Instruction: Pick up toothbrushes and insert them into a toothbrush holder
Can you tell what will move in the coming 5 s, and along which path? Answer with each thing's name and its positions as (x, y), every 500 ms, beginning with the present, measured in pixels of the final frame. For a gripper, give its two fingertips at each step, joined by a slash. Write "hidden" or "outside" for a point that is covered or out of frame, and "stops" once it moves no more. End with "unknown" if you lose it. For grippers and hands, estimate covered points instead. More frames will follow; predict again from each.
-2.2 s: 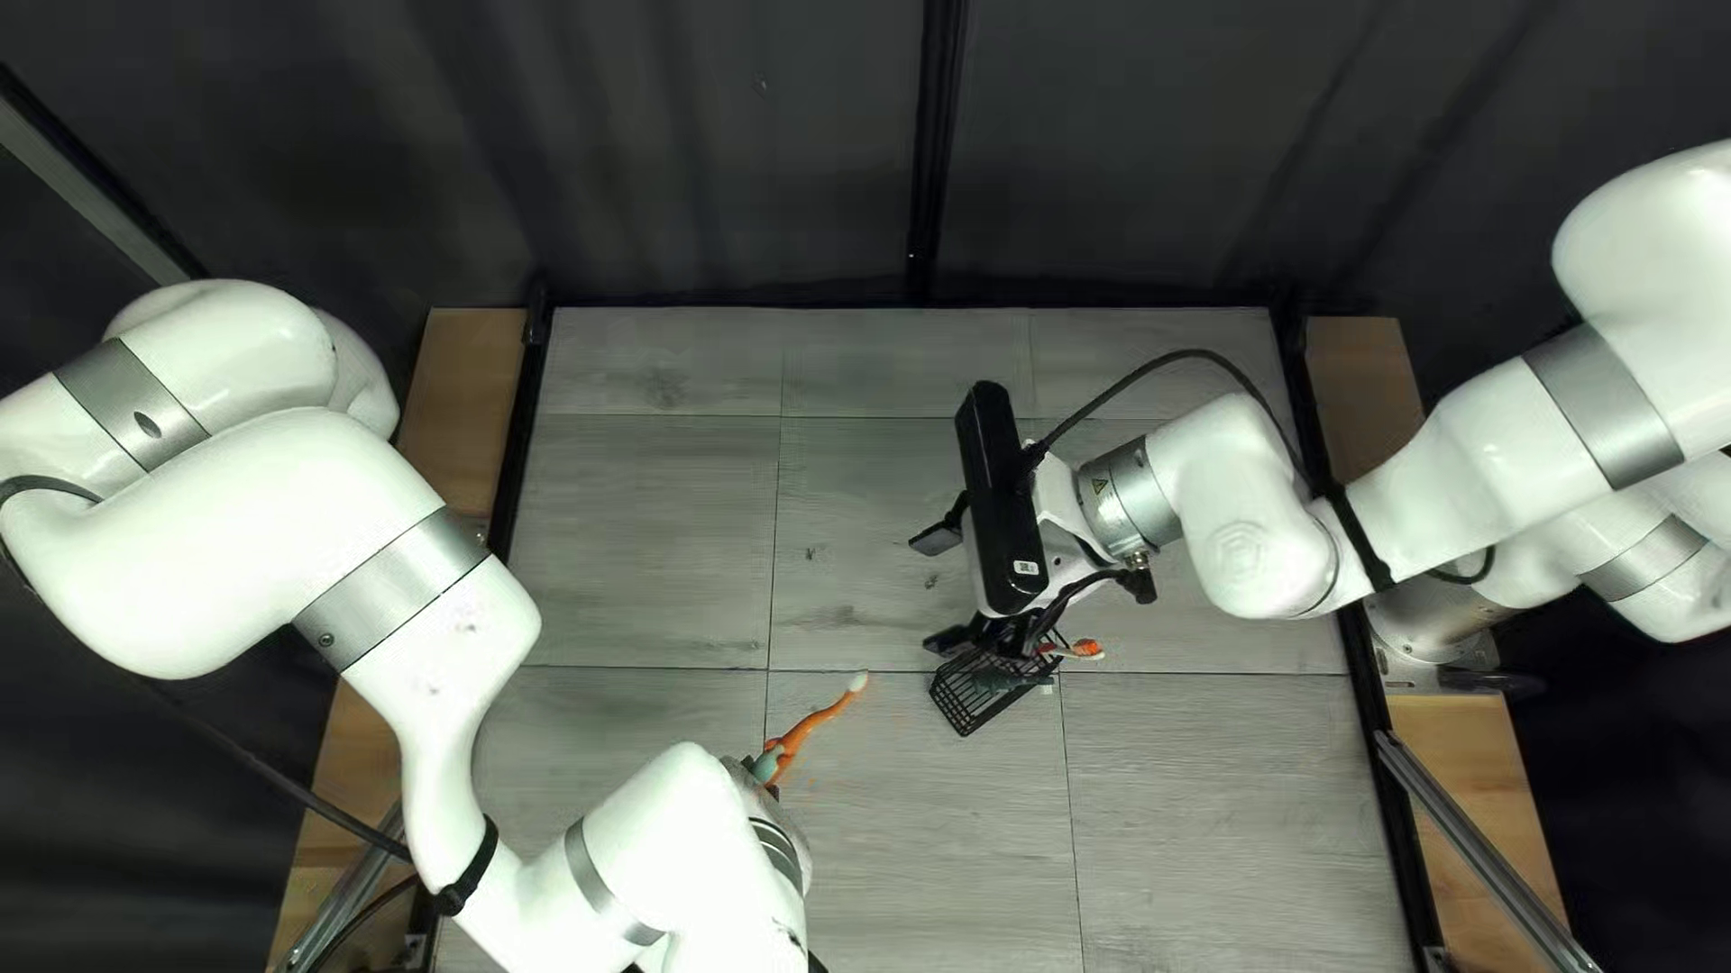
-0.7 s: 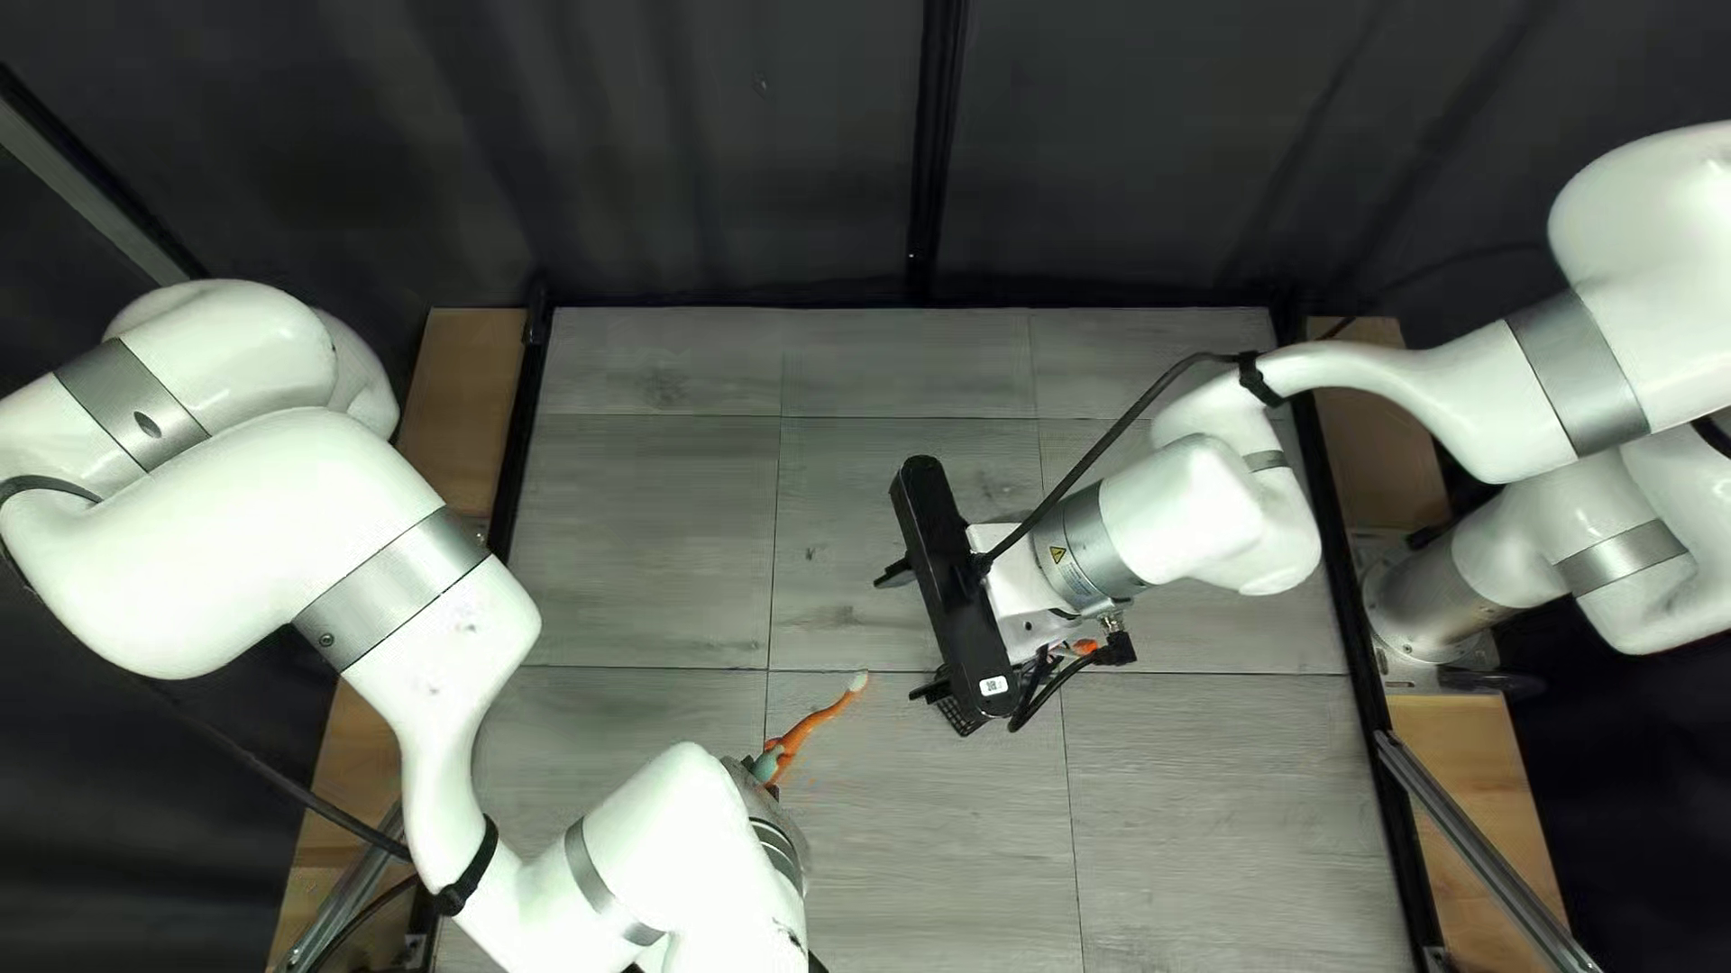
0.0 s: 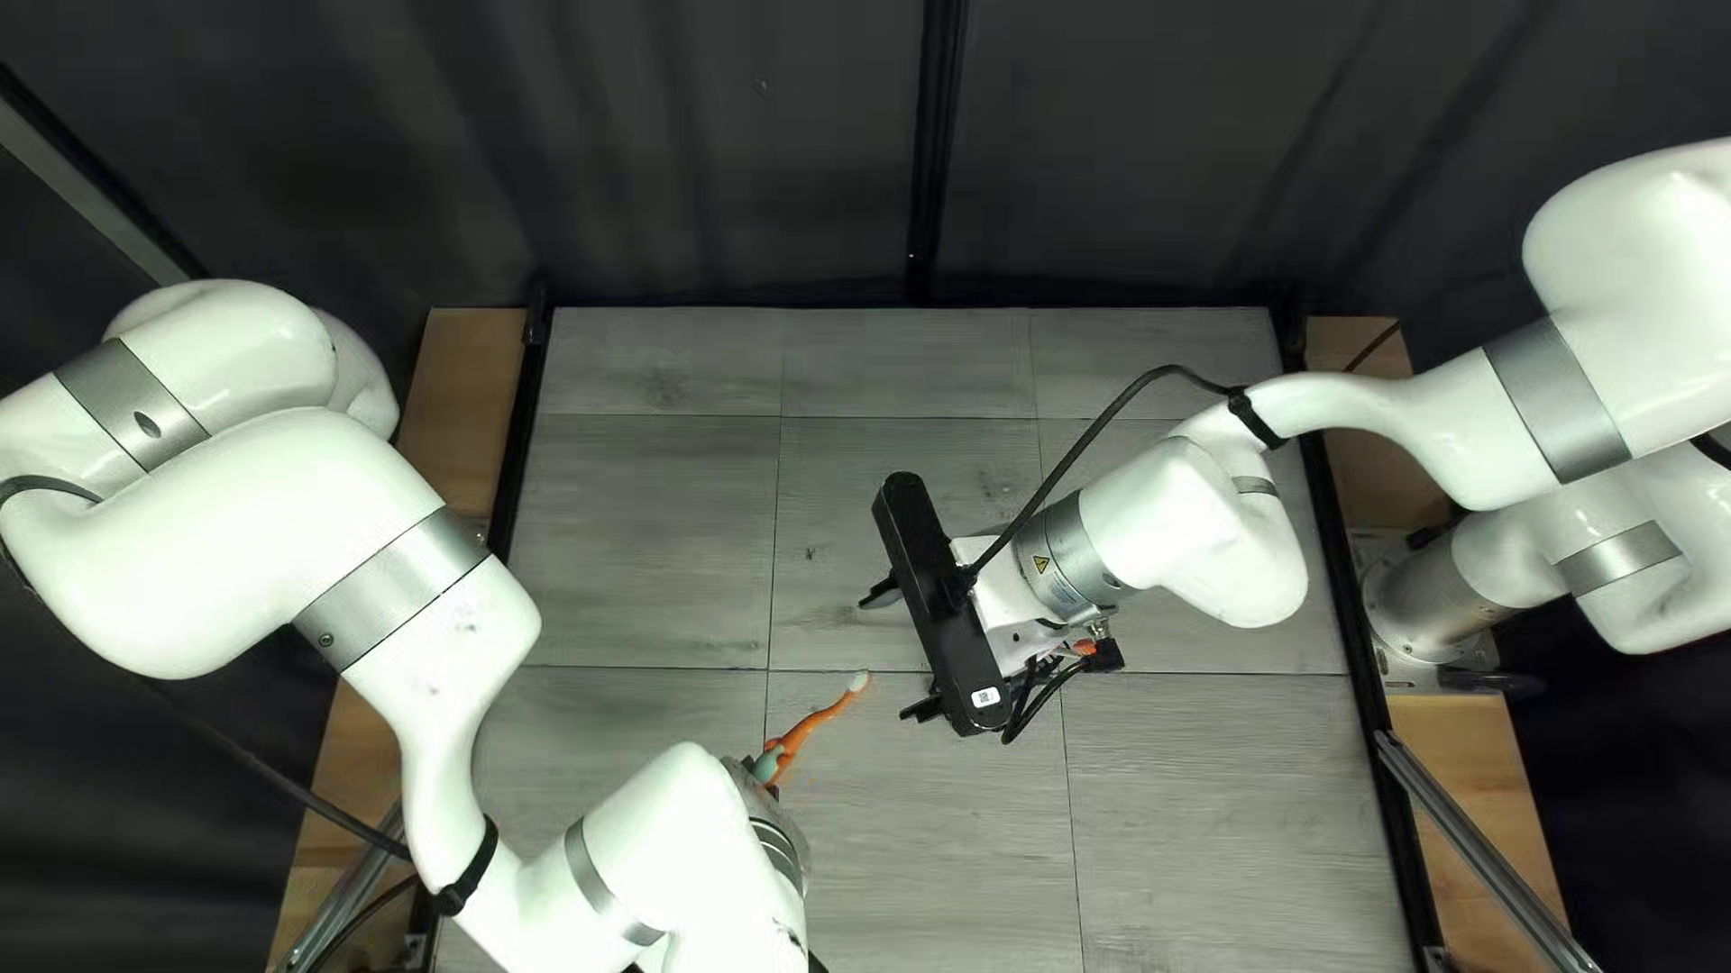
orange toothbrush: (801, 732) (801, 732) (801, 732) (801, 732) (801, 732) (801, 732) (801, 732) (806, 734) (834, 729) (936, 674) (1021, 628)
robot's left gripper: (750, 780)/(750, 780) (750, 780)/(750, 780) (750, 780)/(750, 780) (750, 780)/(750, 780) (750, 780)/(750, 780) (750, 780)/(750, 780) (750, 780)/(750, 780) (785, 823)/(714, 747) (785, 823)/(714, 747) (785, 823)/(714, 747) (744, 760)/(660, 692)
robot's right gripper: (916, 706)/(880, 602) (917, 706)/(881, 602) (931, 718)/(888, 615) (906, 728)/(864, 626) (885, 726)/(840, 627) (885, 729)/(837, 632) (858, 690)/(855, 683) (860, 691)/(858, 688) (897, 693)/(895, 690) (1007, 627)/(1005, 623) (1099, 590)/(1098, 586)

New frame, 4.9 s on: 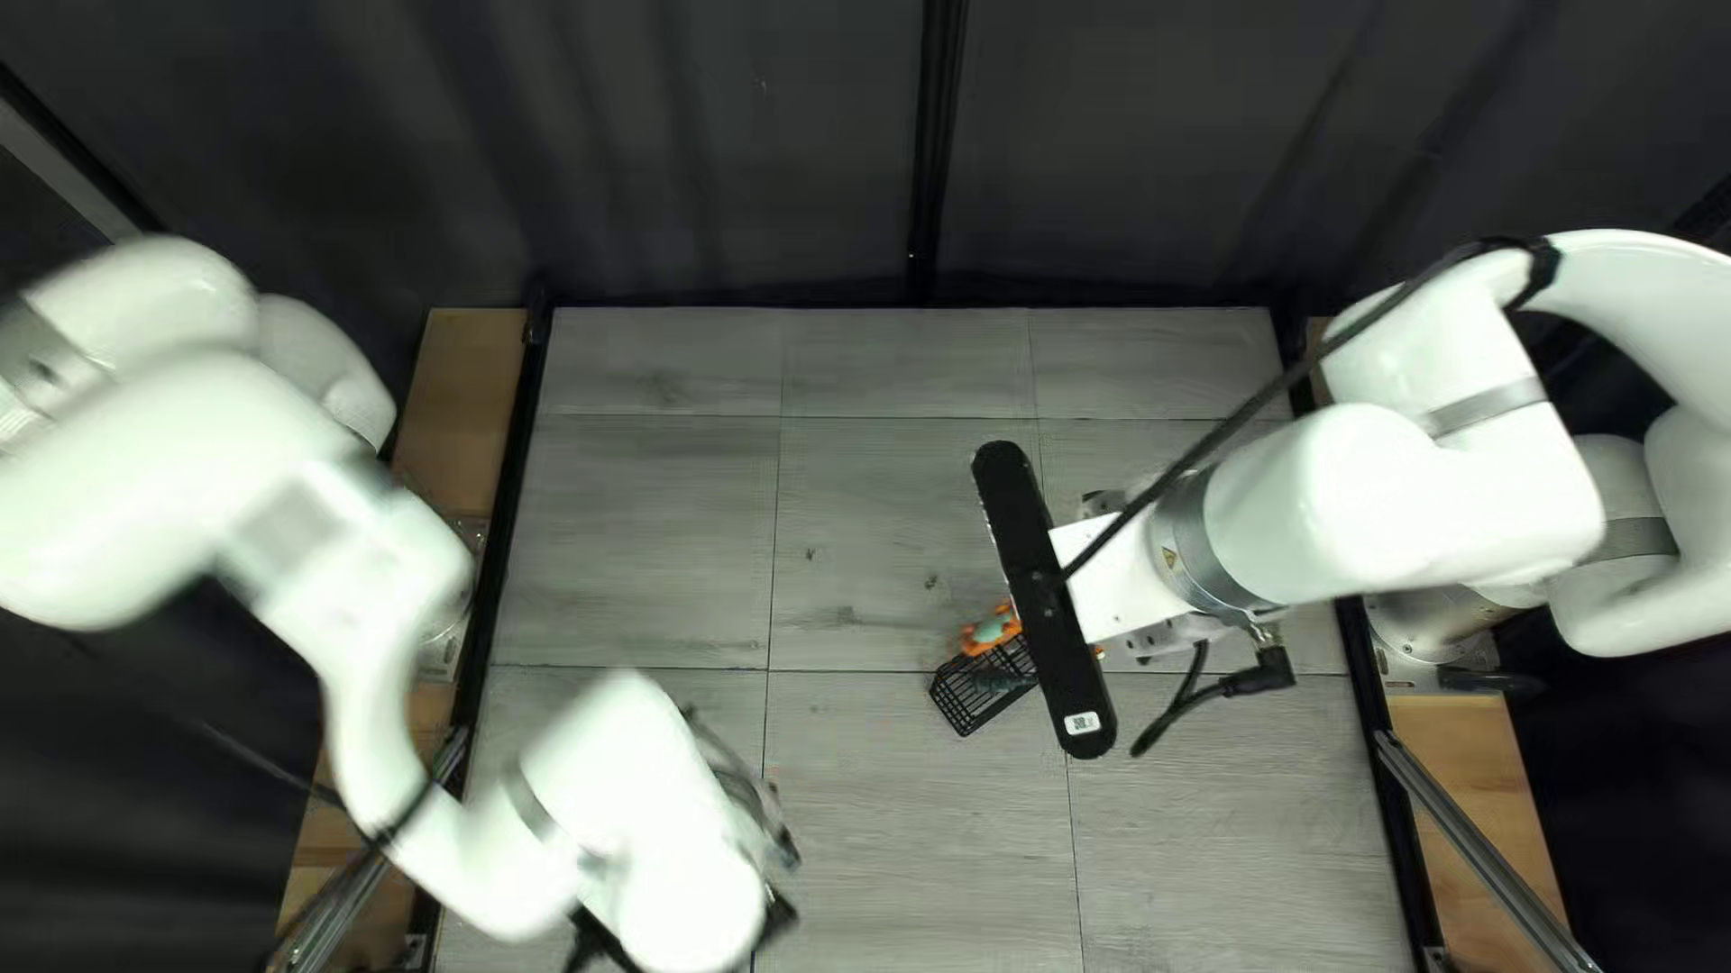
orange toothbrush: (1014, 622) (1056, 661) (1025, 697) (1043, 679) (1033, 674) (1005, 701) (1001, 695) (994, 693) hidden hidden hidden
robot's left gripper: (757, 787)/(678, 715) (755, 566)/(651, 541) (745, 487)/(641, 494) (704, 463)/(624, 537) (710, 462)/(638, 543) (656, 387)/(593, 476) (638, 292)/(623, 394) (637, 284)/(633, 384) stops
robot's right gripper: (1088, 590)/(1087, 587) (1143, 639)/(1141, 636) (1102, 674)/(1101, 671) (1110, 658)/(1109, 656) (1064, 663)/(1063, 662) (1049, 692)/(1048, 691) (1045, 680)/(1044, 679) (1039, 671)/(1039, 670) (1025, 674)/(1024, 673) stops

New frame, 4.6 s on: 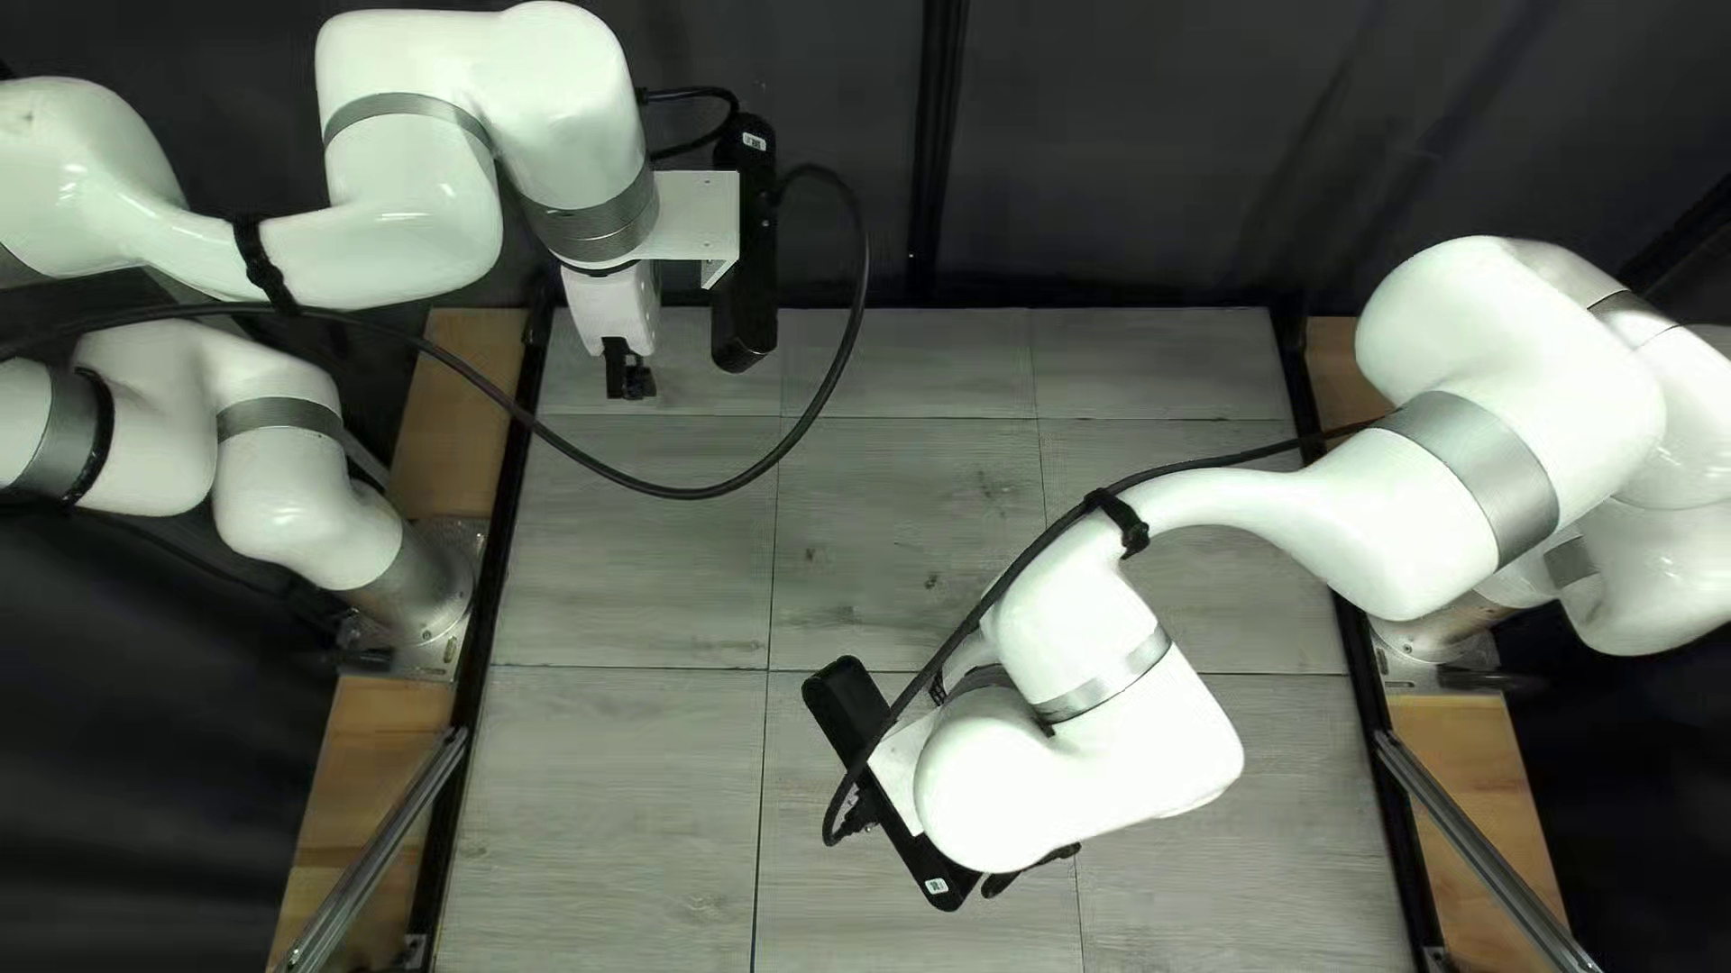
robot's right gripper: (1017, 675)/(1017, 674) (1012, 681)/(1011, 680) (1001, 689)/(1000, 689) (1006, 680)/(1005, 679) (1005, 682)/(1004, 681) (997, 685)/(996, 685) (994, 687)/(994, 686) (997, 681)/(996, 681) (996, 680)/(995, 679) (1023, 733)/(964, 644) (1023, 725)/(972, 626)

